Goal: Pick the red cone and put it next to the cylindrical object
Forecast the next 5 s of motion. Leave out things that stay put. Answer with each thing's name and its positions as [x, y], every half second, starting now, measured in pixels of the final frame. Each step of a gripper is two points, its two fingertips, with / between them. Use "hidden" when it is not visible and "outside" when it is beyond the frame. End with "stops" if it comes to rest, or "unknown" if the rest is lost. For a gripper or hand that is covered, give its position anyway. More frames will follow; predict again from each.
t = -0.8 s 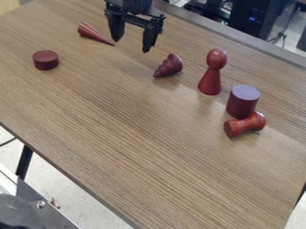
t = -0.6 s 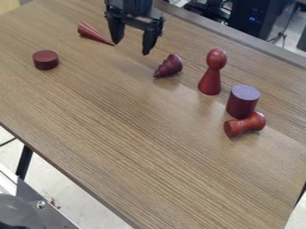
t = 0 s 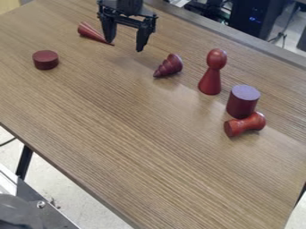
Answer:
smooth red cone: [93, 33] [93, 33] [93, 33] [93, 33] [93, 34] [91, 34] [90, 33] [118, 58] [146, 82] [164, 96] [175, 103]
black robot gripper: [109, 43]/[139, 52] [104, 41]/[132, 39] [98, 45]/[122, 35] [90, 48]/[109, 36] [89, 44]/[99, 37] [86, 42]/[99, 38] [83, 40]/[99, 38] [111, 61]/[127, 63] [140, 83]/[155, 87] [156, 96]/[174, 101] [164, 103]/[186, 110]

